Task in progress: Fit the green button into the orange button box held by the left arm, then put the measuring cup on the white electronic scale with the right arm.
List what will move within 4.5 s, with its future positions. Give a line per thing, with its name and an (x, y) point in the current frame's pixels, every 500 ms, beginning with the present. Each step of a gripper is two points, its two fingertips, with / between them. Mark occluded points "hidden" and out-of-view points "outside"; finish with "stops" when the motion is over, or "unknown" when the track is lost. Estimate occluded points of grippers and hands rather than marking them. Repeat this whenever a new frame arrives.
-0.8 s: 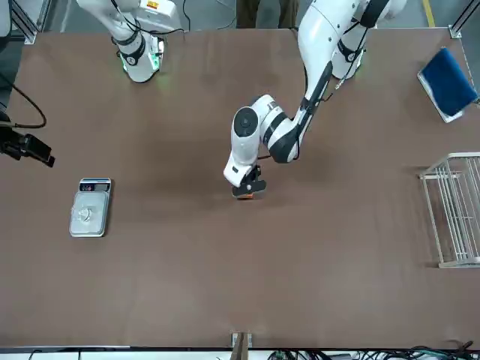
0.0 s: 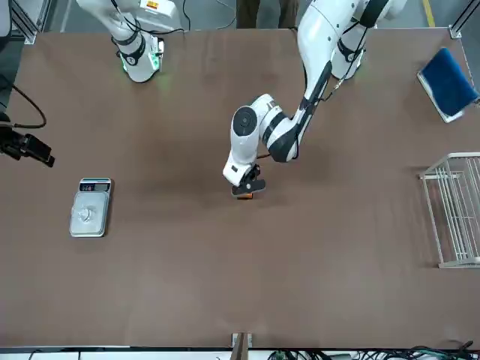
right gripper: (245, 178)/(243, 192) (245, 178)/(243, 193) (245, 177)/(243, 193) (245, 176)/(243, 194) (247, 178)/(243, 192) (275, 182)/(275, 194) (339, 169)/(338, 181) (383, 156)/(382, 169) (397, 143)/(396, 157) (411, 130)/(410, 145)

